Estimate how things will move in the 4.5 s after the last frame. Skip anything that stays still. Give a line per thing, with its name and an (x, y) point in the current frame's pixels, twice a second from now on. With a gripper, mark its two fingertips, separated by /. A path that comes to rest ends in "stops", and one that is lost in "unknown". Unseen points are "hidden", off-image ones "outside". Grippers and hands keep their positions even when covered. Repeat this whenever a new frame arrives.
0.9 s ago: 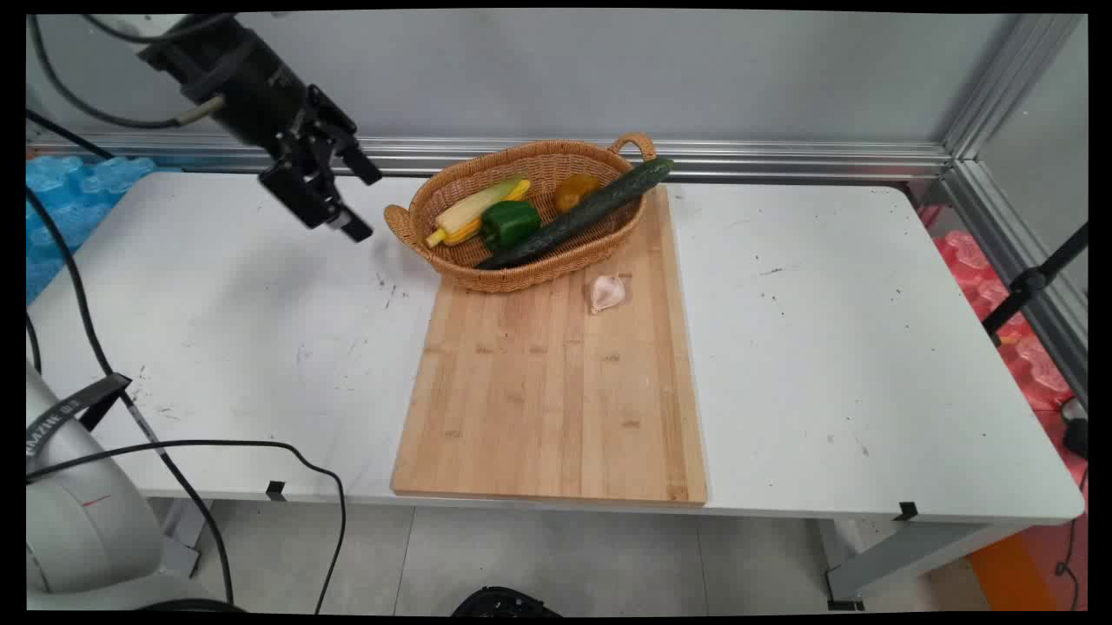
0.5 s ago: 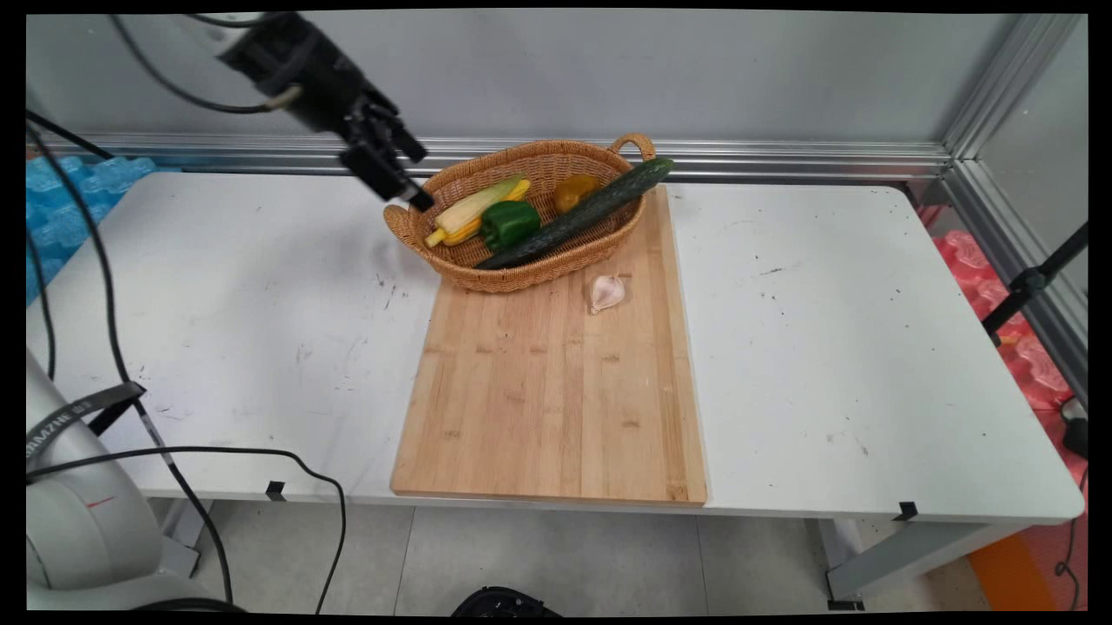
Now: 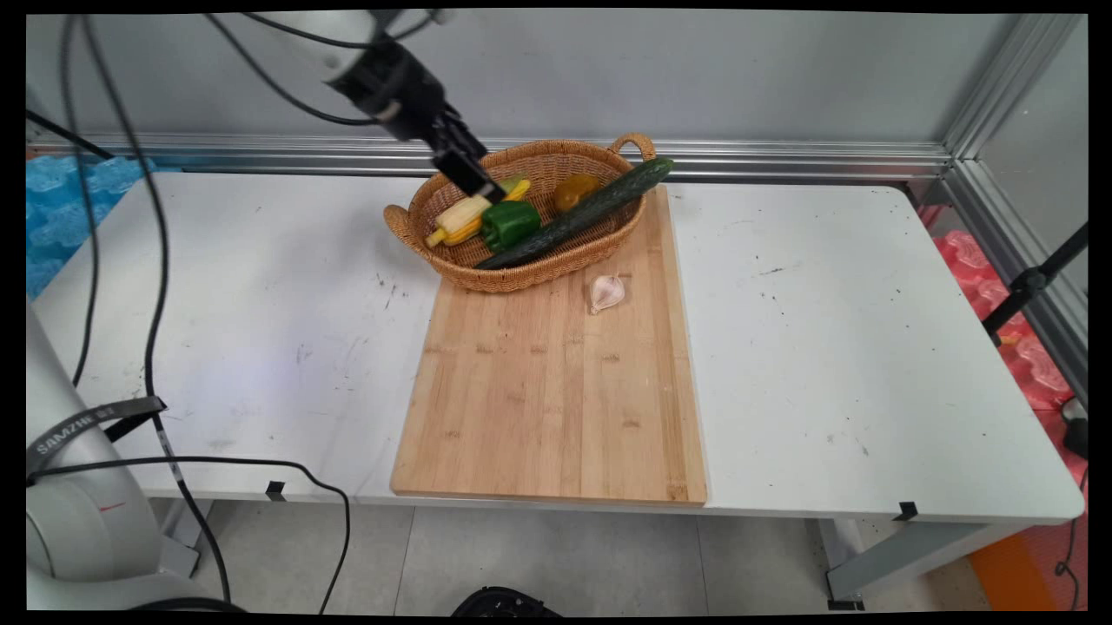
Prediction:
long green cucumber: (580, 215) (580, 215) (580, 215) (580, 215) (573, 208) (585, 169) (582, 185) (577, 205) (553, 269) (546, 311)
black robot gripper: (499, 198)/(481, 156) (552, 213)/(530, 173) (575, 228)/(551, 188) (586, 232)/(569, 207) (577, 219)/(563, 200) (587, 181)/(573, 162) (585, 198)/(571, 177) (582, 219)/(568, 195) (563, 283)/(553, 259) (553, 325)/(544, 301)

